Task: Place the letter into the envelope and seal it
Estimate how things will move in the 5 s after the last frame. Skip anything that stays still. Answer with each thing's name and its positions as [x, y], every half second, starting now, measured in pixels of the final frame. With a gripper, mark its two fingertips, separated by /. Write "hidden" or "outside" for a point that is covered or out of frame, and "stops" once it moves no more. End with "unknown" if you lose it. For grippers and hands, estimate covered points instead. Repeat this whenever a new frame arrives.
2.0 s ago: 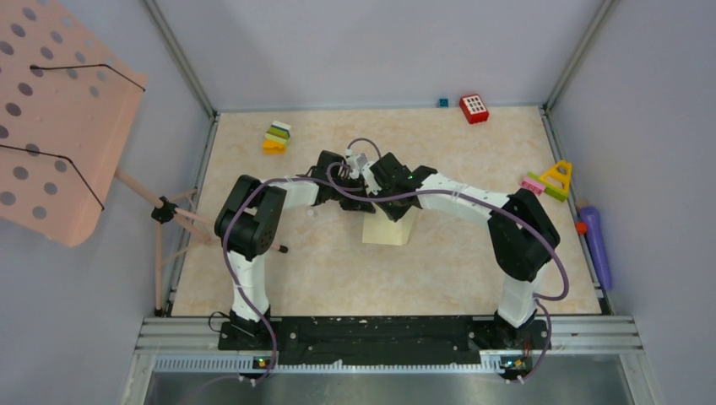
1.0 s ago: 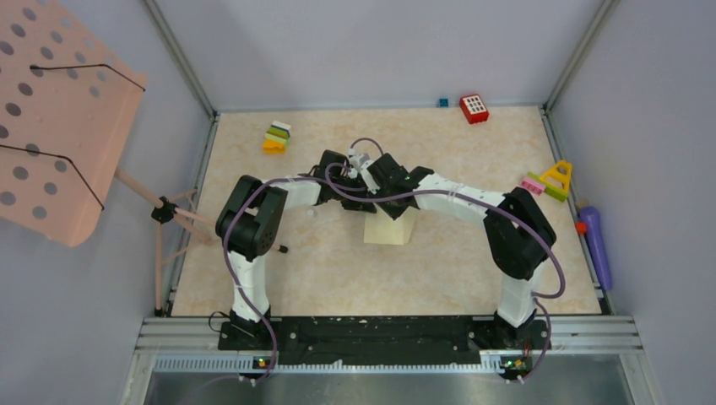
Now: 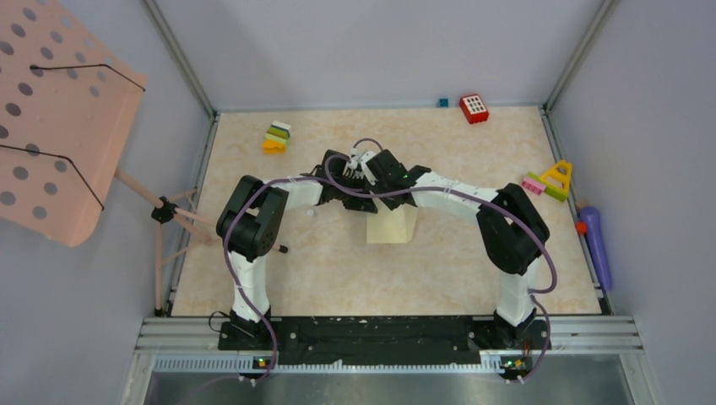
robot's right gripper: [390, 200]/[394, 196] [394, 192]/[398, 189] [391, 192]/[394, 188] [390, 204]/[394, 200] [388, 215]/[391, 210] [389, 214]/[392, 209] [392, 205]/[395, 201] [390, 197]/[393, 193] [387, 193]/[391, 189] [386, 195]/[390, 191] [388, 202]/[391, 198]

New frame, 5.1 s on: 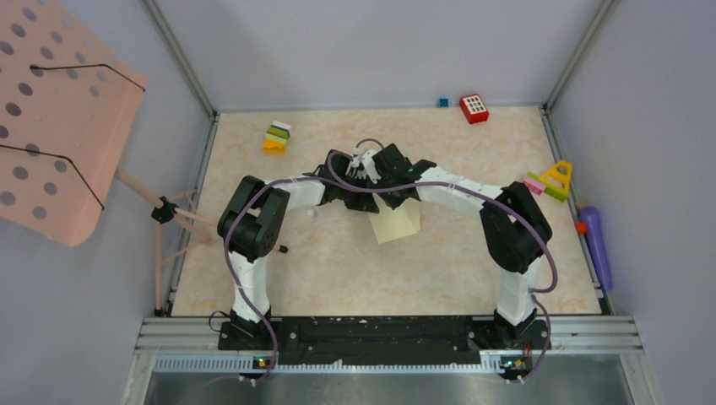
robot's right gripper: [388, 203]/[392, 199] [388, 209]/[392, 204] [390, 213]/[392, 209] [390, 216]/[393, 211] [386, 208]/[389, 203] [384, 204]/[387, 200] [382, 199]/[386, 195] [380, 193]/[384, 189] [379, 191]/[383, 188] [380, 195]/[384, 192] [384, 202]/[388, 198]

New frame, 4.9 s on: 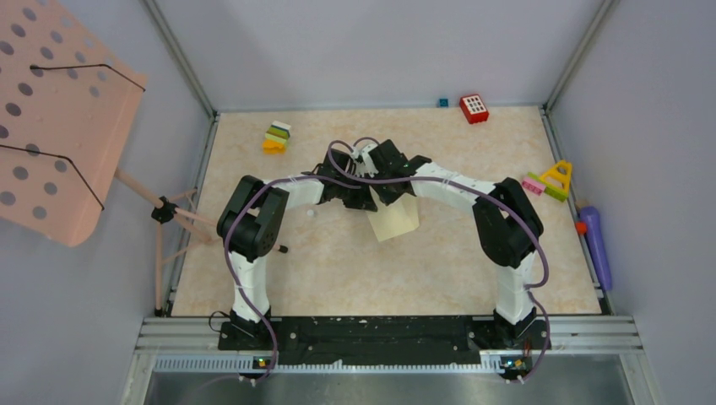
white and green glue stick: hidden hidden hidden hidden [398, 200] hidden hidden hidden hidden [451, 190] [451, 190]
robot's left gripper: [377, 210]/[377, 210] [377, 210]/[377, 210] [377, 210]/[377, 210] [377, 210]/[377, 210] [376, 210]/[376, 210] [376, 212]/[376, 212] [374, 218]/[374, 218] [372, 204]/[372, 204] [364, 211]/[364, 211] stops
robot's right gripper: [383, 200]/[387, 197] [385, 206]/[389, 202] [388, 209]/[392, 206] [392, 216]/[395, 212] [419, 192]/[423, 188] [444, 176]/[449, 173] [449, 181]/[453, 178] [447, 189]/[455, 183] [443, 187]/[456, 178] [428, 178]/[431, 177] [407, 195]/[407, 195]

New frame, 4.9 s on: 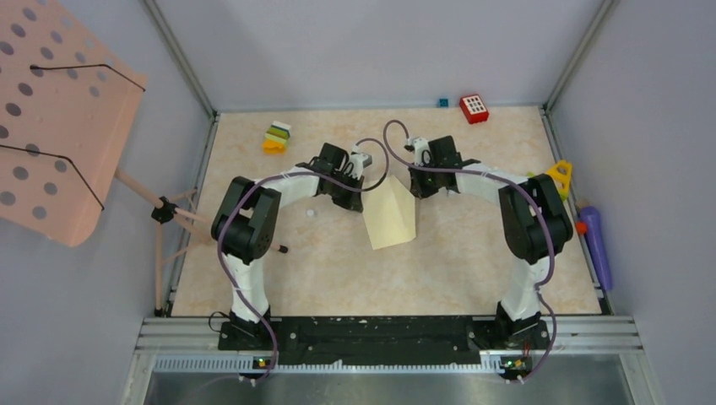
robot's left gripper: [362, 210]/[362, 210] [365, 210]/[365, 210] [368, 211]/[368, 211] [383, 213]/[383, 213] [391, 218]/[391, 218] stops
robot's right gripper: [409, 195]/[410, 194] [395, 204]/[395, 204] [390, 209]/[390, 209] [389, 209]/[390, 209] [390, 209]/[390, 209] [391, 209]/[391, 209] [391, 212]/[391, 212] [392, 211]/[393, 211] [394, 205]/[395, 205] [396, 195]/[397, 195] [395, 201]/[395, 201]

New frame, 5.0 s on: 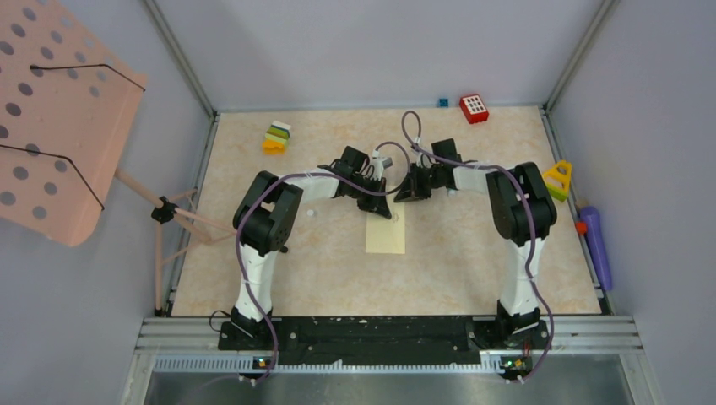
robot's left gripper: [390, 217]/[390, 217] [390, 217]/[390, 217] [391, 219]/[391, 219] [396, 229]/[396, 229] [396, 235]/[396, 235] [390, 231]/[390, 231] [387, 223]/[387, 223] [382, 210]/[382, 210] [383, 206]/[383, 206] [382, 218]/[382, 218] [385, 230]/[385, 230]

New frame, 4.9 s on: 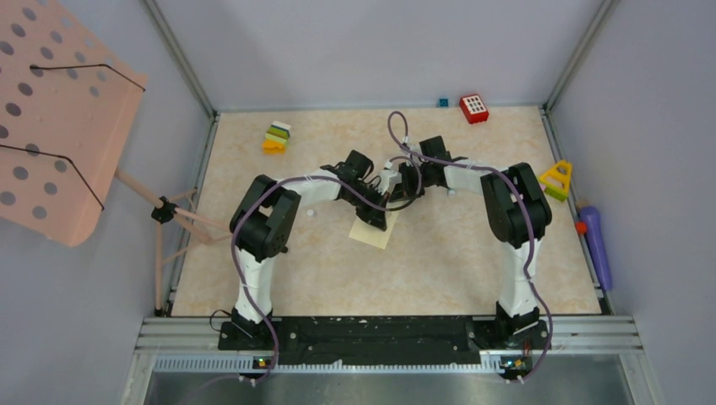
robot's left gripper: [386, 229]/[386, 229] [382, 230]/[382, 230] [377, 217]/[377, 217] [380, 207]/[380, 207] stops
robot's right gripper: [390, 201]/[390, 201] [390, 201]/[390, 201] [390, 201]/[390, 201] [390, 201]/[390, 201] [388, 202]/[389, 202] [380, 215]/[382, 216] [382, 217]/[382, 218] [399, 209]/[400, 209] [394, 214]/[394, 214] [380, 222]/[380, 222] [379, 218]/[379, 219]

